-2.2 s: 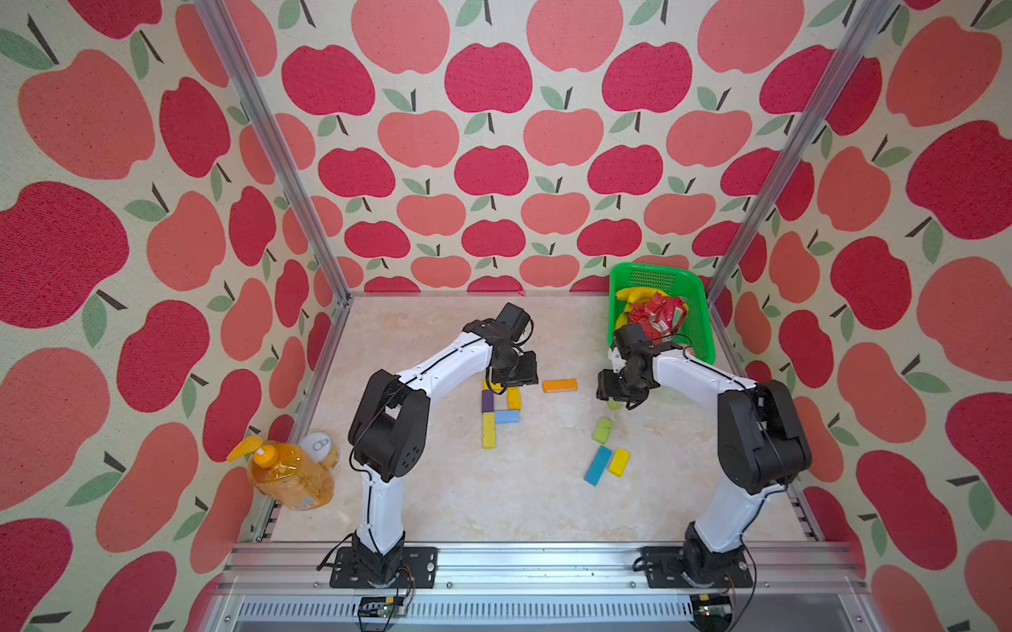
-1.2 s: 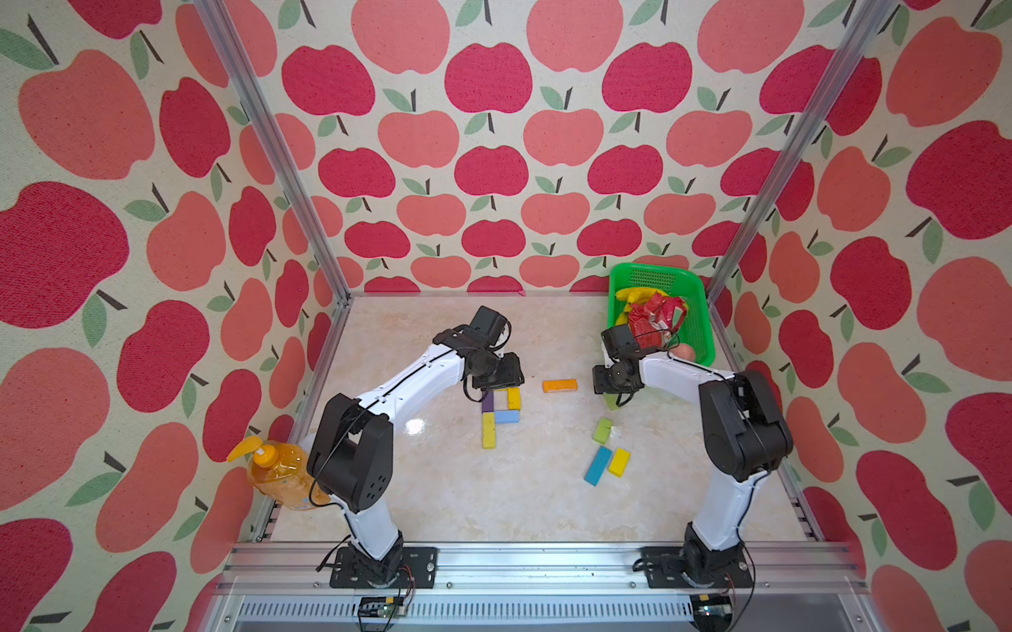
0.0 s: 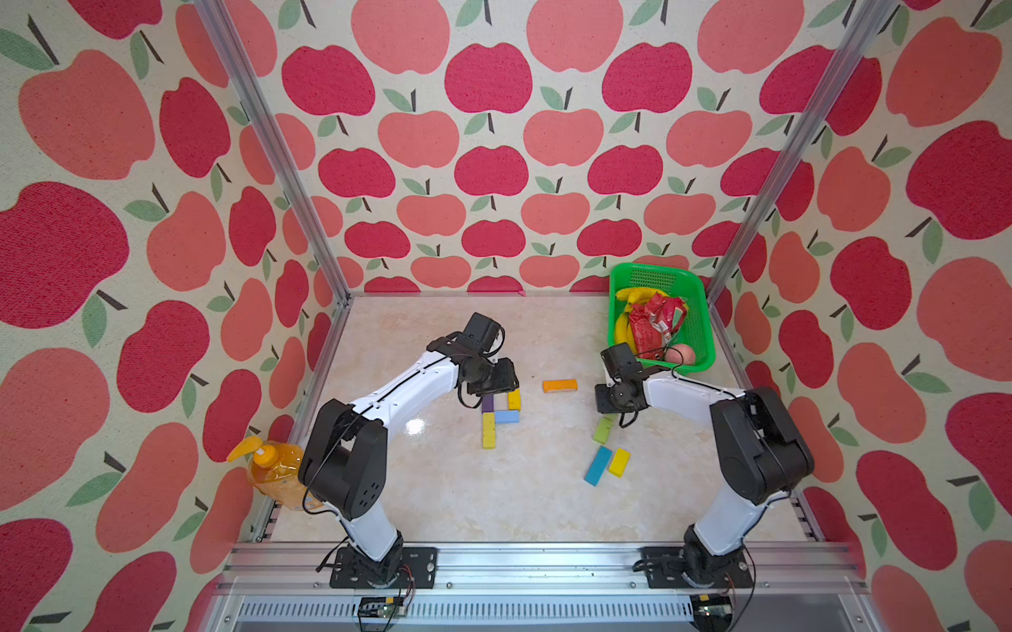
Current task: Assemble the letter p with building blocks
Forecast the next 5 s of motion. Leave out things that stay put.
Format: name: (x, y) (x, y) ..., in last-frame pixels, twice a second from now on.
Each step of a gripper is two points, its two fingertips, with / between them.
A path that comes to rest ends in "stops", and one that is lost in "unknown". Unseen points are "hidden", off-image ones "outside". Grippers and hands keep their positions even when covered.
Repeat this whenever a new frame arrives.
robot's left gripper: (500, 388)/(518, 385) (501, 388)/(518, 385) (503, 389)/(521, 385) (503, 388)/(520, 385) (502, 388)/(519, 384) (514, 385)/(531, 382) (553, 410)/(554, 410) (563, 402)/(563, 401) stops
robot's right gripper: (601, 403)/(612, 403) (590, 399)/(602, 399) (578, 405)/(589, 404) (572, 399)/(583, 399) (568, 397)/(582, 397) (568, 395)/(587, 395) (595, 389)/(596, 389) (590, 401)/(590, 401) stops

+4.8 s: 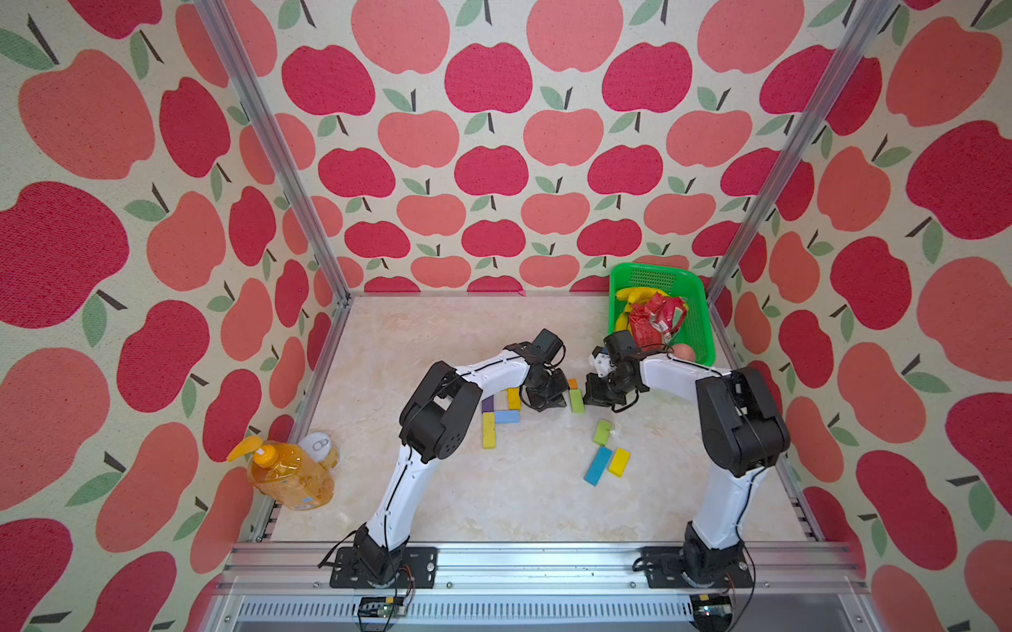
robot's left gripper: (565, 405)/(566, 404) (566, 404)/(566, 404) (566, 404)/(567, 404) (567, 404)/(567, 404) (566, 403)/(567, 402) (566, 402)/(567, 402) (566, 400)/(567, 400) (564, 398)/(564, 398) (563, 385)/(587, 382) (529, 385)/(556, 382) (511, 391)/(537, 387)
robot's right gripper: (584, 402)/(584, 402) (583, 402)/(583, 402) (582, 402)/(582, 402) (581, 400)/(581, 400) (581, 399)/(582, 399) (582, 399)/(582, 399) (584, 400)/(584, 400) (593, 404)/(597, 405) (603, 411)/(624, 414) (591, 430)/(614, 433) (597, 428)/(608, 430)

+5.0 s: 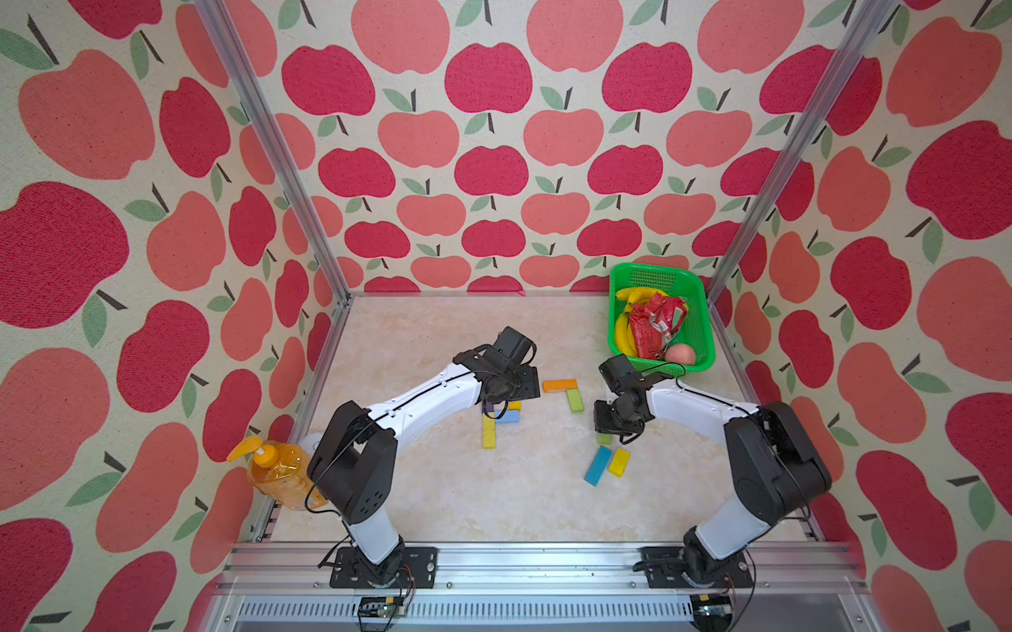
light green block: (604, 431) (576, 398) (560, 408) (558, 408) (556, 405) stops
robot's left gripper: (511, 391)/(537, 387) (492, 398)/(518, 391) (490, 395)/(516, 388) (490, 397)/(515, 390) (490, 399)/(514, 392) (491, 399)/(514, 392) (494, 400)/(516, 393) (520, 412)/(530, 409) (524, 405)/(534, 402) stops
robot's right gripper: (597, 428)/(608, 430) (567, 389)/(577, 388) (551, 405)/(561, 404) (551, 407)/(561, 406) (548, 402)/(558, 401) (545, 401)/(558, 400) (542, 394)/(561, 392) (560, 405)/(568, 405) (554, 415)/(560, 416) stops

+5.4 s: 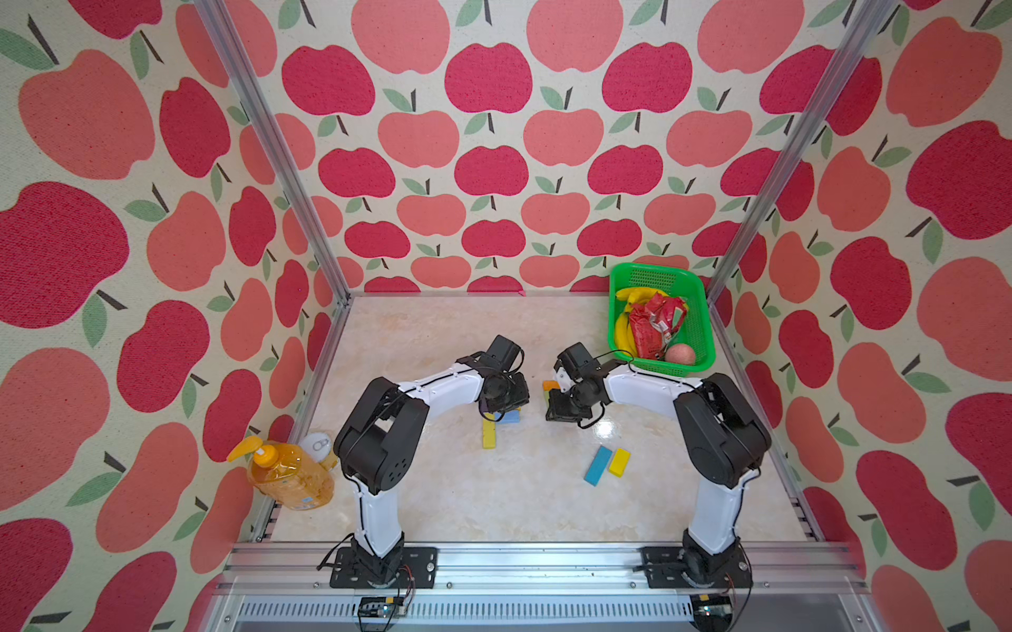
robot's left gripper: (518, 404)/(528, 400) (518, 406)/(527, 402) (519, 403)/(528, 399) (519, 403)/(528, 399) (518, 402)/(527, 398) (517, 402)/(526, 398) (516, 403)/(525, 399) (516, 404)/(525, 400) (515, 405)/(533, 398) (527, 395)/(548, 390) (524, 393)/(544, 389)
robot's right gripper: (547, 418)/(554, 418) (571, 394)/(581, 395) (568, 409)/(579, 411) (566, 413)/(578, 415) (563, 418)/(575, 420) (559, 416)/(572, 418) (558, 415)/(571, 417) (555, 415)/(569, 417) (573, 405)/(597, 405) (607, 448)/(632, 455) (613, 460)/(634, 469)

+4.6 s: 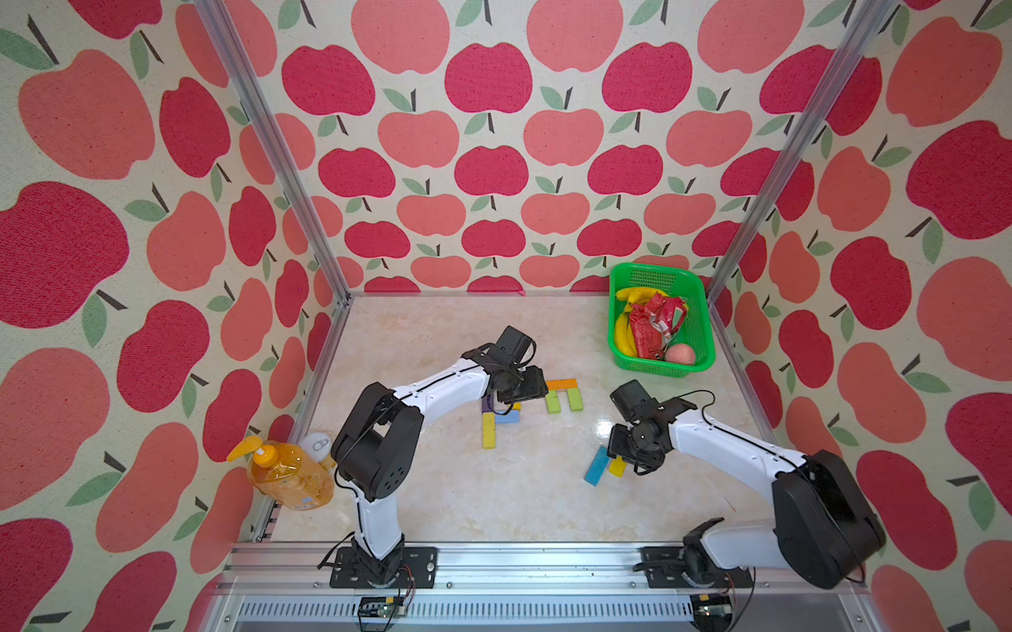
short yellow block: (618, 461) (621, 465) (620, 442) hidden (571, 428) stops
robot's left gripper: (527, 395)/(547, 391) (522, 395)/(542, 390) (517, 389)/(536, 385) (494, 386)/(515, 381) (486, 392)/(508, 387) (490, 399)/(511, 394) (520, 405)/(529, 403) (544, 413)/(544, 413) (550, 420)/(551, 420) stops
robot's right gripper: (611, 453)/(635, 461) (613, 461)/(633, 469) (613, 439)/(625, 442) (576, 419)/(584, 412) (567, 437)/(574, 429) (562, 433)/(576, 418) (580, 429)/(588, 427) (583, 444)/(583, 444) stops

